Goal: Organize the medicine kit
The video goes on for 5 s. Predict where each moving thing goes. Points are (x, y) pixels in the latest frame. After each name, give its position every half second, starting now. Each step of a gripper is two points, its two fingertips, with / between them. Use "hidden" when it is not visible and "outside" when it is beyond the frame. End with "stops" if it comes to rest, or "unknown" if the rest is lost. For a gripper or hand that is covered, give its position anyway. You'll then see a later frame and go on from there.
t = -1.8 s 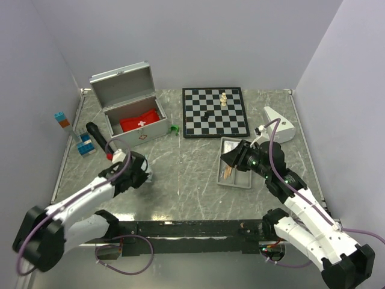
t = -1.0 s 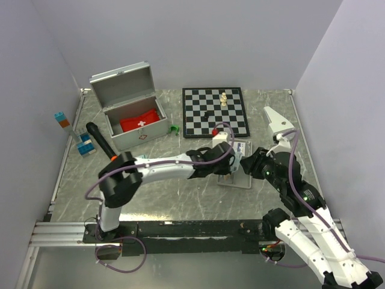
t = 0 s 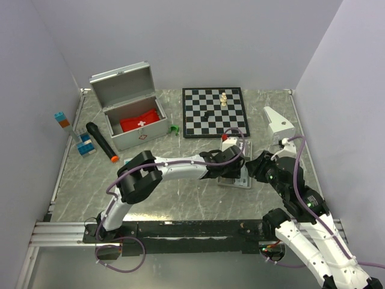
teal and white packet: (135, 162) hidden (137, 164) (138, 163) (139, 161) (140, 163) (140, 165) (141, 164) (174, 162) (215, 167) (235, 176)
robot's left gripper: (231, 173)/(240, 174) (174, 163)/(191, 158) (133, 167)/(147, 156) (133, 166)/(144, 158) (135, 163)/(135, 163) (136, 171)/(151, 163) (136, 166)/(149, 158) (142, 163)/(145, 162) (154, 170)/(154, 170) (214, 164)/(214, 164) (238, 176)/(238, 176)
robot's right gripper: (247, 163)/(254, 165) (238, 165)/(245, 167) (231, 168)/(237, 169) (230, 170)/(236, 171) (231, 169)/(237, 170) (232, 169)/(237, 170) (232, 168)/(238, 169) (233, 168)/(239, 169) (233, 169)/(239, 170) (243, 162)/(250, 163) (248, 168)/(255, 169)

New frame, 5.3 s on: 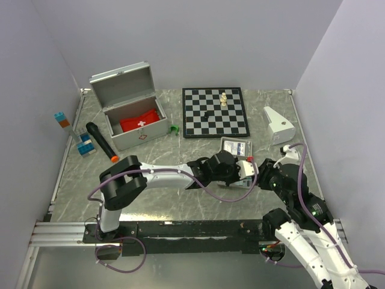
silver first aid case: (131, 108) (131, 108) (131, 108) (131, 108) (131, 108) (131, 108) (131, 108) (131, 108) (131, 109) (137, 117) (151, 139)
grey divided tray: (235, 163) (235, 163) (235, 163) (234, 163) (234, 163) (234, 162) (236, 161) (238, 157) (239, 157) (237, 155) (232, 151)
teal and white packet: (241, 176) (242, 174) (242, 174) (241, 174) (240, 175) (240, 175) (242, 174) (244, 172) (244, 173) (243, 171) (240, 168)
red first aid pouch: (140, 122) (140, 122) (140, 122) (140, 122) (140, 122) (140, 122) (140, 122) (140, 122) (140, 123) (146, 132) (158, 155)
small green plastic item: (174, 129) (174, 129) (174, 129) (174, 129) (174, 129) (174, 129) (174, 129) (174, 129) (175, 129) (176, 131) (188, 142)
robot's left gripper: (243, 175)/(243, 175) (245, 173)/(245, 174) (238, 165)/(241, 179) (215, 155)/(224, 172) (175, 156)/(193, 161) (147, 142)/(166, 138) (132, 114)/(150, 106) (137, 114)/(153, 109) (148, 123)/(162, 119) (154, 134)/(168, 131) (169, 158)/(183, 157)
robot's right gripper: (250, 171)/(257, 172) (255, 176)/(262, 178) (254, 176)/(262, 178) (242, 165)/(247, 166) (233, 165)/(240, 167) (234, 163)/(237, 164) (236, 163)/(236, 163) (237, 158)/(237, 158) (237, 159)/(237, 159) (236, 158)/(236, 158) (231, 153)/(231, 153)

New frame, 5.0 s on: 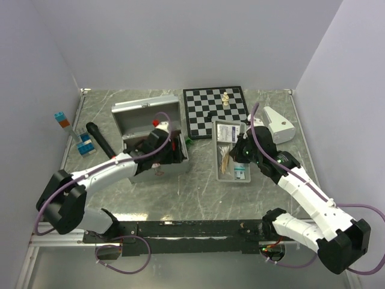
silver first aid case: (152, 140) (156, 146) stops
grey divided tray: (232, 151) (221, 146) (195, 150) (172, 154) (163, 157) stops
teal and white packet: (239, 168) (235, 162) (209, 156) (185, 150) (175, 148) (174, 148) stops
red first aid pouch: (159, 155) (165, 162) hidden hidden hidden hidden hidden hidden hidden hidden hidden
robot's left gripper: (169, 158)/(183, 157) (158, 158)/(176, 156) (122, 152)/(137, 143) (106, 156)/(120, 145) (103, 157)/(117, 146) (103, 157)/(118, 146) (105, 157)/(119, 146) (108, 158)/(123, 147) (109, 159)/(124, 148) (110, 157)/(125, 146) (113, 137)/(133, 127)
robot's right gripper: (231, 153)/(231, 153) (221, 148)/(221, 148) (189, 155)/(189, 155) (170, 157)/(170, 157) (164, 152)/(164, 152) (161, 152)/(161, 152) (161, 153)/(161, 153) (161, 155)/(161, 155) (162, 161)/(161, 155) (157, 154)/(159, 136) (185, 123)/(199, 113)

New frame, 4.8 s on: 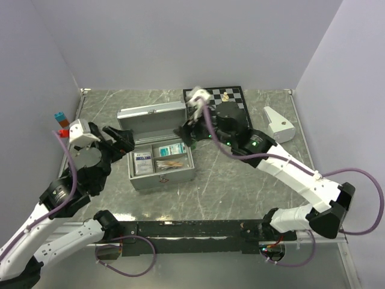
silver first aid case: (158, 146) (158, 146) (158, 148) (157, 159) (158, 161) (158, 161) (162, 160) (166, 159) stops
robot's left gripper: (112, 139)/(131, 129) (110, 124)/(128, 112) (114, 119)/(130, 108) (114, 119)/(131, 109) (118, 126)/(135, 115) (122, 145)/(136, 132) (136, 148)/(148, 138) (134, 154)/(146, 143) (131, 152)/(144, 141) (122, 140)/(139, 129) (137, 138)/(152, 130)
robot's right gripper: (174, 129)/(188, 114) (191, 93)/(203, 95) (180, 103)/(189, 104) (178, 123)/(188, 123) (182, 134)/(192, 132) (196, 168)/(206, 163) (193, 184)/(203, 177) (189, 182)/(200, 175) (196, 159)/(207, 154) (197, 171)/(212, 161) (180, 178)/(190, 167)

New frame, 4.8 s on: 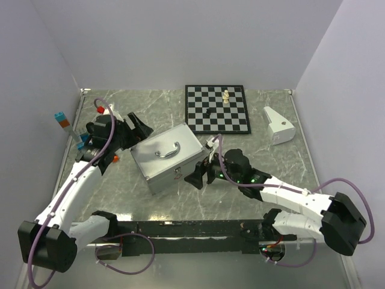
robot's left gripper: (136, 138)/(151, 130) (137, 140)/(153, 133) (136, 142)/(152, 135) (135, 144)/(150, 138) (133, 148)/(148, 141) stops
robot's right gripper: (185, 178)/(195, 167) (178, 178)/(187, 169) (176, 177)/(184, 171) (173, 176)/(182, 171) (170, 177)/(179, 173) (170, 175)/(177, 172) (173, 177)/(179, 173) (173, 175)/(178, 171) (173, 174)/(177, 170) (171, 171)/(176, 167) (170, 171)/(175, 167)

